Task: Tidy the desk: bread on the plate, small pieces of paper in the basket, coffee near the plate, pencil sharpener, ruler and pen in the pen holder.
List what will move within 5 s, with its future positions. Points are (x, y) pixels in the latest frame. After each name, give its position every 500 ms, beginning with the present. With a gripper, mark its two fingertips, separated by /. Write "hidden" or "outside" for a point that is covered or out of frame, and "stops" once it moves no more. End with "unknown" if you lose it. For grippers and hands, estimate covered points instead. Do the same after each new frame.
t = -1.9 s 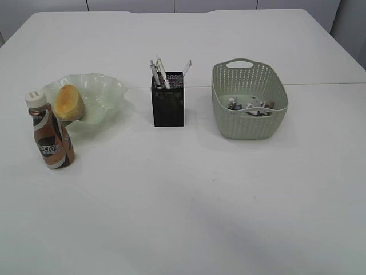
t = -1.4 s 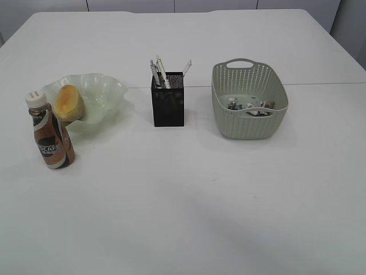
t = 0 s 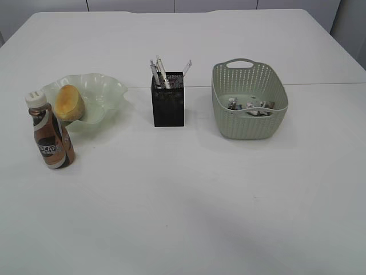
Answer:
robot's right gripper: outside outside outside outside outside outside outside outside outside outside/(103, 14) (195, 95)/(208, 98)

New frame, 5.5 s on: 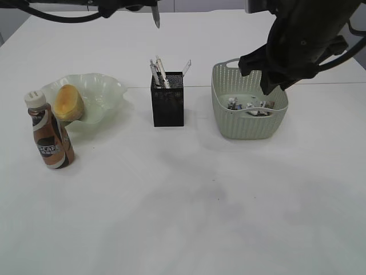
light blue pen: (155, 3) (159, 22) (163, 41) (166, 58) (169, 59) (170, 60) hidden hidden (161, 92) stops
robot's left gripper: outside (177, 30)/(181, 31) (174, 57)/(178, 58) (176, 69)/(180, 70) (178, 70)/(182, 70) (179, 70)/(183, 71) (178, 70)/(183, 70) (176, 70)/(185, 71) (171, 54)/(180, 56) (168, 28)/(178, 33) (178, 35)/(184, 44)
robot's right gripper: (263, 89)/(278, 85) (270, 84)/(285, 80) (271, 82)/(286, 78) (271, 82)/(286, 78) (269, 88)/(284, 84) (269, 88)/(284, 84) (269, 88)/(284, 84) (269, 88)/(284, 84) (269, 88)/(284, 84) (276, 96)/(291, 92) (289, 99)/(305, 94)

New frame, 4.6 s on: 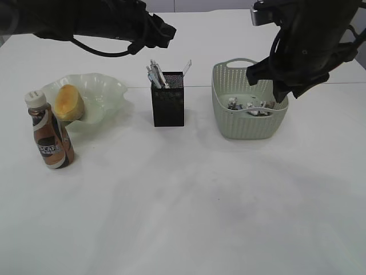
robot's left gripper: (169, 29)/(178, 34) (176, 35)/(183, 44) (139, 68)/(148, 74) (70, 36)/(99, 42) outside outside outside stops
robot's right gripper: (277, 97)/(293, 93) (290, 95)/(307, 91) (288, 76)/(304, 72) (273, 70)/(302, 65) (287, 20)/(325, 22) outside outside stops

